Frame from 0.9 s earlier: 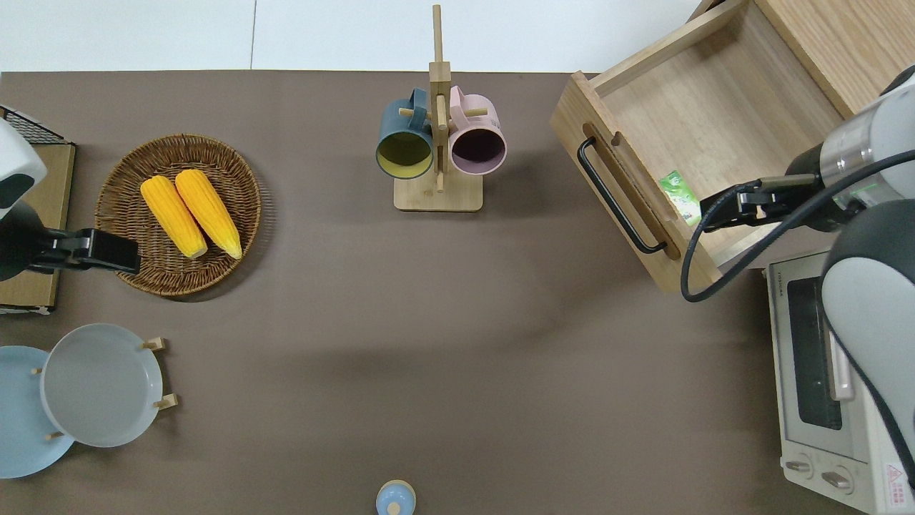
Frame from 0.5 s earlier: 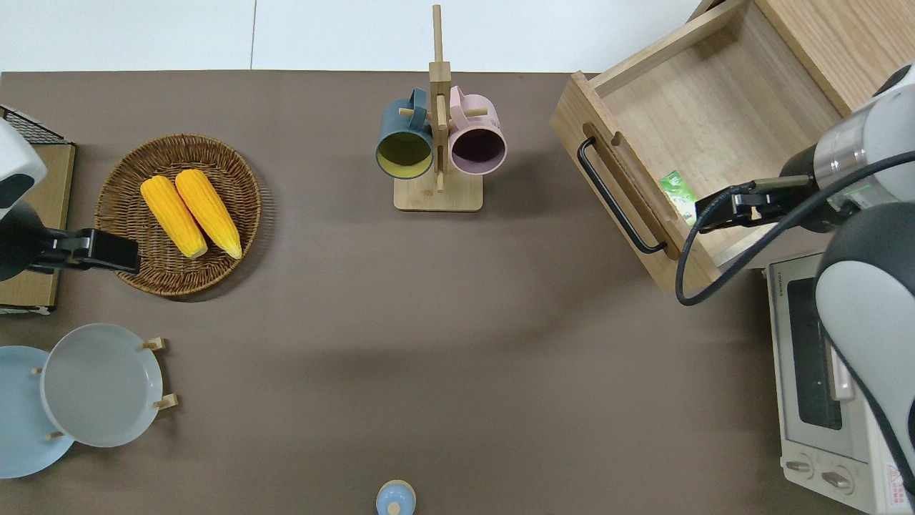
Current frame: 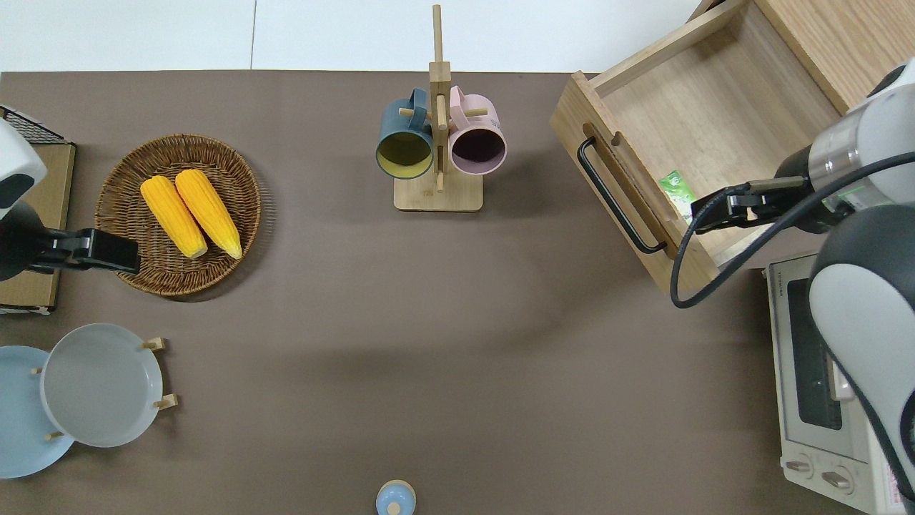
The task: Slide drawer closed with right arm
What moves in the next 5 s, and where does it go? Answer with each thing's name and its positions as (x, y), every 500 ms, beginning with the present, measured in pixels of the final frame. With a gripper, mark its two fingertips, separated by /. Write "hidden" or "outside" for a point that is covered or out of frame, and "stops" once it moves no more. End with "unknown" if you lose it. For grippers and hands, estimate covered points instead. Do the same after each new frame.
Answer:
right gripper: (692, 207)/(695, 222) (688, 209)/(691, 223) (697, 210)/(700, 224) (710, 211)/(713, 225) (720, 212)/(722, 226) (673, 230)/(676, 244) (596, 262)/(599, 277) (562, 267)/(570, 280) (583, 236)/(592, 249) (607, 211)/(616, 222) (626, 190)/(635, 202)

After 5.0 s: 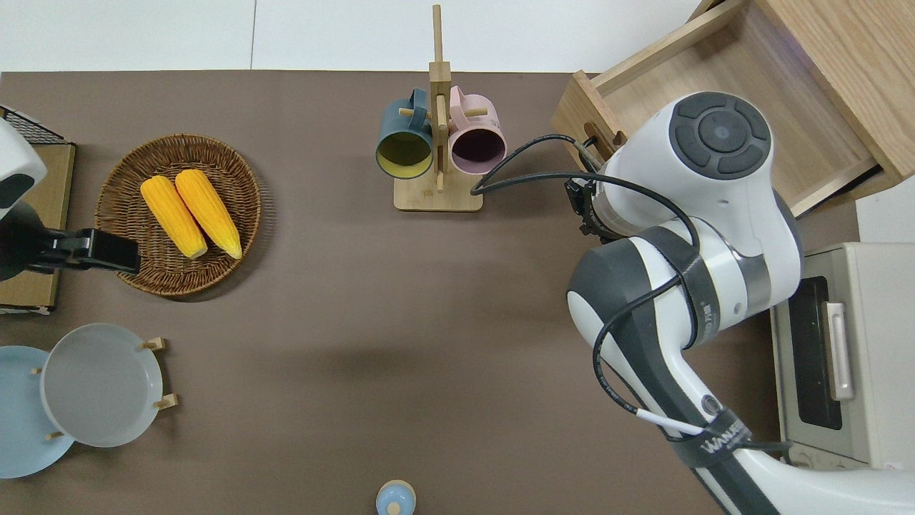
wooden drawer with black handle: (711, 139) (735, 124) (768, 104) (802, 83) (836, 62) (851, 51) stops
right gripper: (626, 190)/(635, 202) (650, 173)/(659, 184) (688, 153)/(697, 165) (727, 133)/(735, 145) (765, 114)/(773, 125) (779, 106)/(788, 118) (774, 112)/(782, 124) (734, 149)/(742, 160) (723, 186)/(731, 199) (738, 207)/(744, 222) (746, 209)/(752, 223)

